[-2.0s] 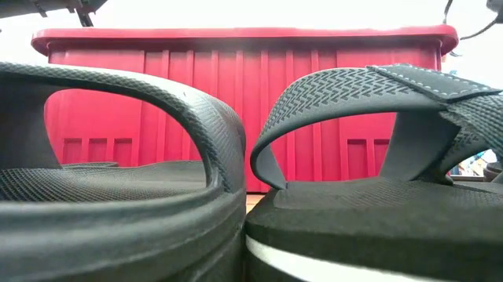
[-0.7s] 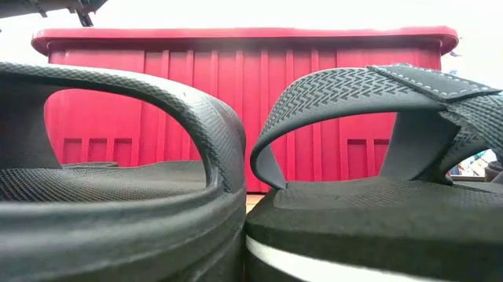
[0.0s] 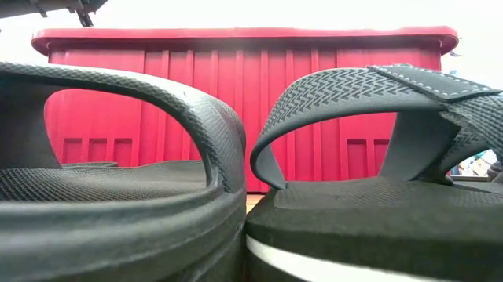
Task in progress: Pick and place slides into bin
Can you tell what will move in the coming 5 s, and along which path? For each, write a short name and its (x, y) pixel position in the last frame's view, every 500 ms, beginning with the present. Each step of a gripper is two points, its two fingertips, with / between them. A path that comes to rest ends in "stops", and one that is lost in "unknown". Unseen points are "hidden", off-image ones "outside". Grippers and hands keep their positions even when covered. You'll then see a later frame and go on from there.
right gripper: outside outside outside outside outside (316, 40)/(329, 42) (307, 51)/(321, 53) outside outside outside outside

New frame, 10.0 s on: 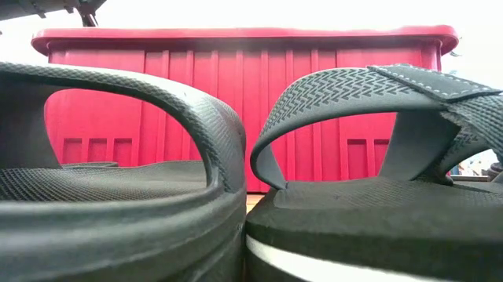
black slide sandal: (498, 173) (498, 173) (498, 173) (498, 173) hidden hidden hidden (316, 9) hidden hidden hidden
left gripper: outside outside outside outside outside outside outside (127, 1)/(125, 0) (131, 9)/(129, 4) (132, 13)/(130, 7) (132, 16)/(130, 10)
right gripper: outside outside outside outside outside outside outside (330, 8)/(340, 9) (324, 33)/(334, 35) (314, 56)/(325, 59) outside

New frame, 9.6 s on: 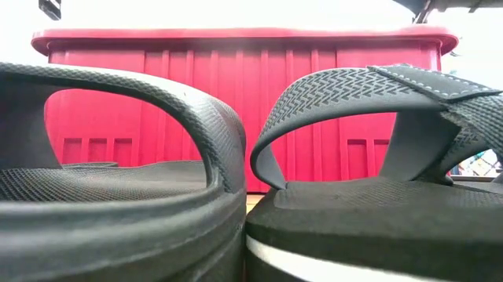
right gripper: outside outside outside outside outside outside (378, 4)/(380, 1) outside (409, 4)/(412, 1) (409, 8)/(411, 4) (411, 10)/(412, 6)

